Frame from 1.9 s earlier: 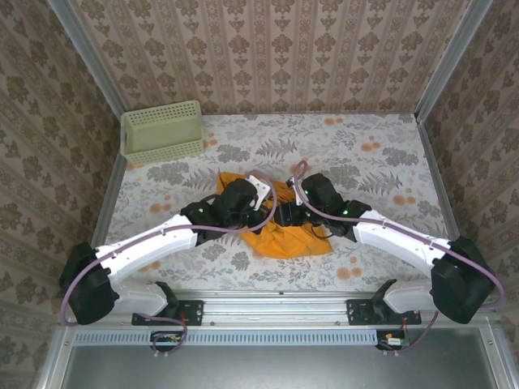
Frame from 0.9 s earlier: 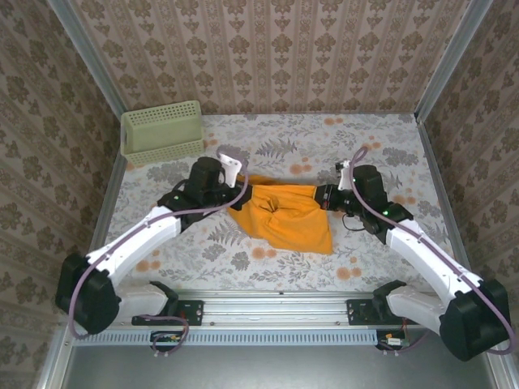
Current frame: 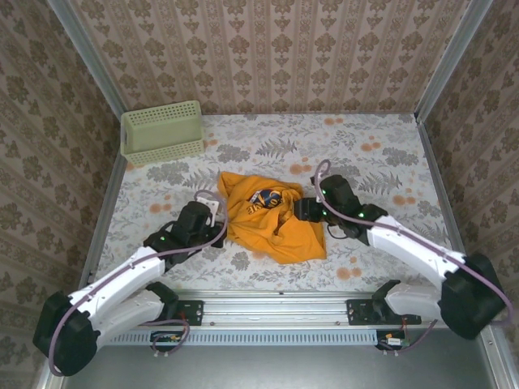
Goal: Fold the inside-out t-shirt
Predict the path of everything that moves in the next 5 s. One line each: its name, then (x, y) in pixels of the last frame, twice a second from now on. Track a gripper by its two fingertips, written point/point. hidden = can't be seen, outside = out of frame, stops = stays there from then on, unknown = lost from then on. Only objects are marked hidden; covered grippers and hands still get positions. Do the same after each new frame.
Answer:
orange t-shirt: (270, 216) (267, 217) (272, 199) (282, 191) (278, 203) (273, 212) (270, 208) (271, 207) (280, 207) (291, 207) (306, 212)
robot's left gripper: (224, 226)/(224, 226) (213, 221)/(213, 221) (216, 167)/(216, 167) (223, 176)/(223, 176) (209, 199)/(209, 199) (198, 192)/(198, 192) (192, 176)/(192, 176) (229, 183)/(253, 188) (275, 208)/(292, 219) (292, 205)/(292, 205) (275, 211)/(275, 211)
robot's right gripper: (296, 206)/(311, 205) (289, 211)/(293, 211) (316, 175)/(317, 175) (322, 201)/(323, 201) (307, 198)/(325, 198) (321, 206)/(321, 206) (323, 198)/(324, 198) (308, 189)/(308, 189) (306, 182)/(306, 182) (353, 184)/(354, 184) (335, 186)/(336, 187)

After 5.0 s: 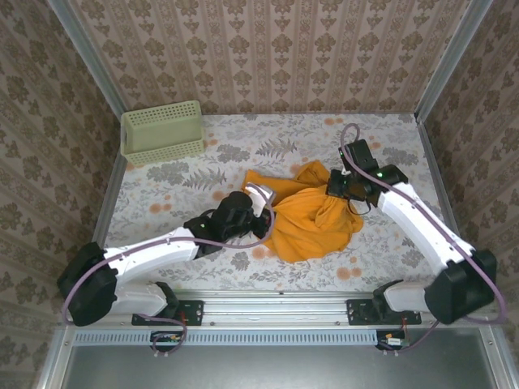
robot's left gripper: (275, 211)/(275, 211) (273, 214)/(273, 214) (279, 208)/(279, 208) (260, 198)/(260, 198) (261, 205)/(272, 210) (284, 200)/(301, 217) (292, 188)/(293, 189) (300, 187)/(300, 187) (307, 184)/(307, 184) (307, 187)/(307, 187) (299, 180)/(299, 180)
robot's right gripper: (335, 186)/(336, 187) (328, 183)/(344, 185) (310, 220)/(328, 222) (321, 208)/(321, 208) (318, 216)/(318, 216) (316, 215)/(317, 215) (321, 220)/(322, 220) (337, 221)/(349, 223) (309, 219)/(320, 217) (323, 208)/(335, 208) (328, 211)/(329, 211)

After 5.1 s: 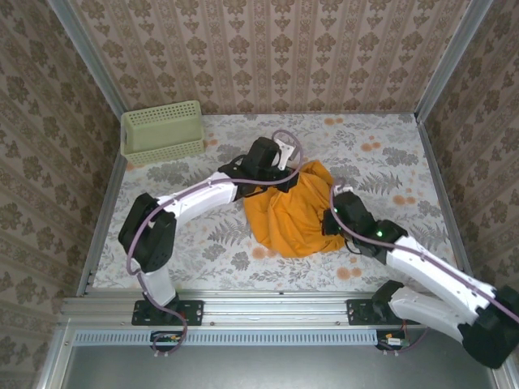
robot's left gripper: (297, 177)/(297, 177) (287, 180)/(287, 180) (281, 187)/(281, 187) (280, 189)/(280, 189) (287, 189)/(287, 189) (289, 191)/(289, 191) (283, 189)/(283, 189) (278, 191)/(279, 191) (292, 192)/(292, 192) (299, 188)/(299, 188) (296, 191)/(296, 191)
robot's right gripper: (327, 213)/(328, 213) (335, 226)/(336, 226) (346, 210)/(347, 210) (340, 223)/(353, 224) (315, 219)/(330, 217) (306, 207)/(316, 207) (332, 202)/(333, 202) (377, 232)/(377, 233) (322, 222)/(338, 223) (308, 203)/(320, 203) (315, 195)/(329, 195)

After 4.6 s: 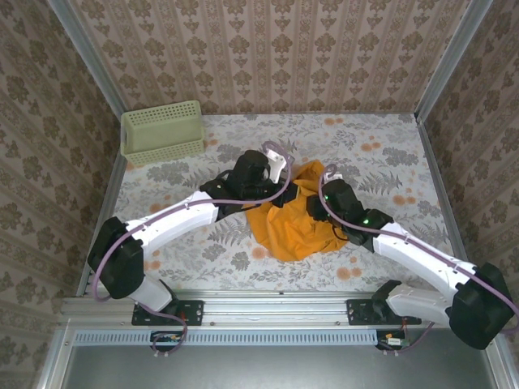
robot's left gripper: (298, 189)/(298, 189) (296, 191)/(296, 191) (288, 186)/(288, 186) (291, 188)/(291, 188) (283, 189)/(283, 189) (284, 190)/(284, 190) (286, 192)/(286, 192) (283, 193)/(283, 193) (301, 195)/(301, 195) (270, 179)/(285, 182) (249, 186)/(255, 185)
robot's right gripper: (311, 199)/(321, 199) (312, 198)/(326, 198) (332, 191)/(333, 191) (334, 183)/(335, 183) (340, 183)/(354, 185) (328, 197)/(338, 200) (327, 182)/(329, 182) (344, 173)/(344, 173) (355, 175)/(356, 176) (384, 187)/(384, 187) (387, 190)/(387, 190)

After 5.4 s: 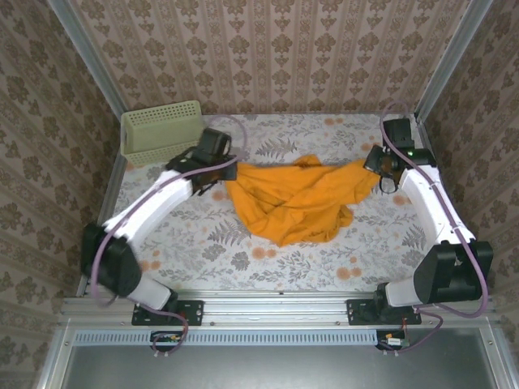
orange t-shirt: (297, 198) (290, 188) stops
robot's left gripper: (228, 166)/(228, 166) (250, 169)/(250, 169) (274, 186)/(291, 192) (242, 202)/(263, 208) (245, 194)/(246, 194) (249, 182)/(260, 184) (261, 207)/(272, 211) (256, 198)/(268, 199) (262, 194)/(262, 194) stops
robot's right gripper: (379, 164)/(380, 165) (376, 168)/(380, 170) (344, 180)/(362, 187) (280, 202)/(298, 203) (286, 207)/(288, 207) (294, 205)/(294, 205) (286, 203)/(286, 203) (281, 207)/(282, 207) (288, 209)/(289, 209) (302, 194)/(303, 195) (297, 194)/(310, 193)

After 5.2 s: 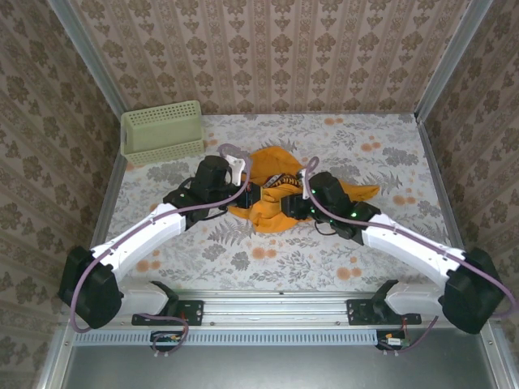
robot's left gripper: (262, 191)/(262, 191) (262, 192)/(262, 192) (258, 191)/(260, 191) (254, 198)/(268, 205) (272, 198)/(272, 198) (267, 203)/(267, 203) (259, 203)/(259, 203) (269, 199)/(269, 199) (274, 205)/(274, 205) stops
robot's right gripper: (282, 202)/(291, 200) (266, 200)/(274, 198) (274, 195)/(275, 195) (273, 189)/(274, 189) (272, 192)/(277, 191) (281, 199)/(293, 196) (298, 188)/(299, 187) (311, 191)/(312, 191) (305, 193)/(317, 192) (295, 211)/(308, 207) (298, 201)/(299, 201)

